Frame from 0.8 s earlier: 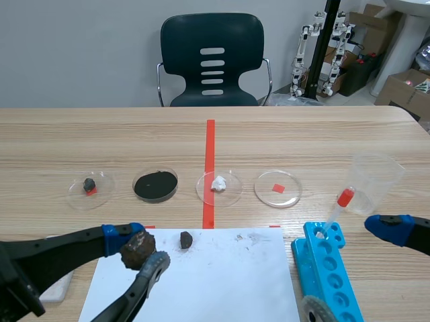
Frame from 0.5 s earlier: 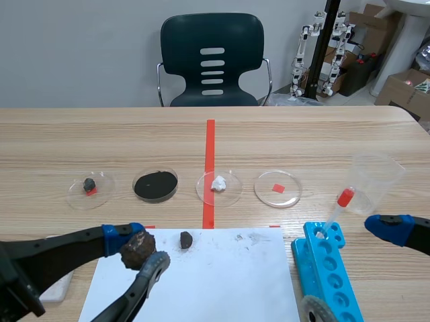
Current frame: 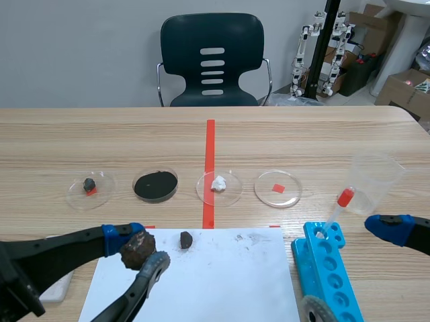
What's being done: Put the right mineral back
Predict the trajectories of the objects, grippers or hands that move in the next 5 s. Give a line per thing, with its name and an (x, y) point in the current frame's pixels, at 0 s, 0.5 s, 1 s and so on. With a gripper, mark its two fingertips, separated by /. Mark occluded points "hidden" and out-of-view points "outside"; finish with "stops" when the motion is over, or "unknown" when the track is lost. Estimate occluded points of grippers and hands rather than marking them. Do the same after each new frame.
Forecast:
dark reddish-brown mineral: (138, 250) (138, 256) (171, 253) (205, 251) (234, 241) (257, 220) (258, 230) (253, 235) (257, 242) stops
robot's left gripper: (138, 236)/(151, 250) (139, 242)/(151, 256) (145, 252)/(156, 265) (183, 235)/(191, 245) (226, 221)/(232, 230) (256, 213)/(263, 220) (257, 223)/(263, 230) (252, 229)/(258, 236) (247, 227)/(262, 244) (237, 218)/(269, 253) (227, 208)/(259, 246)

